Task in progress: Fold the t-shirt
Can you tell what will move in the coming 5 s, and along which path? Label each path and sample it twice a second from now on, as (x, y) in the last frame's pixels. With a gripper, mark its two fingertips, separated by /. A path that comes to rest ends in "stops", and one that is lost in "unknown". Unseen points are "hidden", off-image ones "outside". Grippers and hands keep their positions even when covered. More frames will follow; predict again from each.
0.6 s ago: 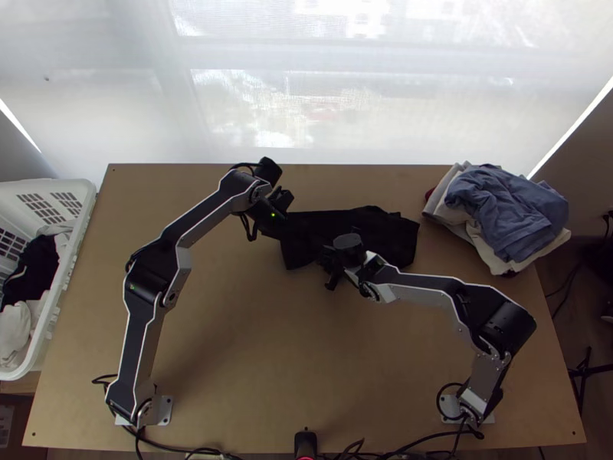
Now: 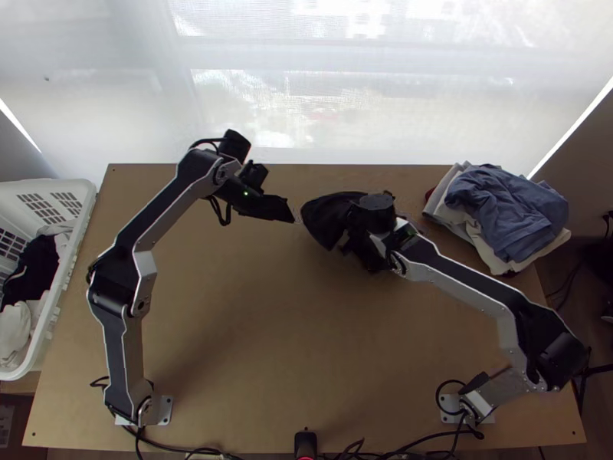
black t-shirt: (355, 229) (459, 207) (566, 192) (585, 205) (531, 196) (527, 203) stops
robot's left gripper: (274, 221)/(296, 224) (221, 221)/(244, 219) (190, 255)/(214, 252) (179, 266)/(203, 263) (160, 273)/(185, 268) (157, 275)/(181, 269) (157, 279)/(182, 273) (136, 270)/(168, 268) (106, 283)/(145, 283) (116, 293)/(151, 289) (115, 298)/(151, 295)
robot's right gripper: (345, 209)/(347, 206) (430, 152)/(433, 150) (603, 144)/(608, 144) outside (521, 154)/(524, 154) (479, 188)/(503, 187) (483, 199)/(522, 197) (449, 216)/(492, 206) (453, 273)/(494, 271) (454, 280)/(492, 282) (454, 280)/(493, 284)

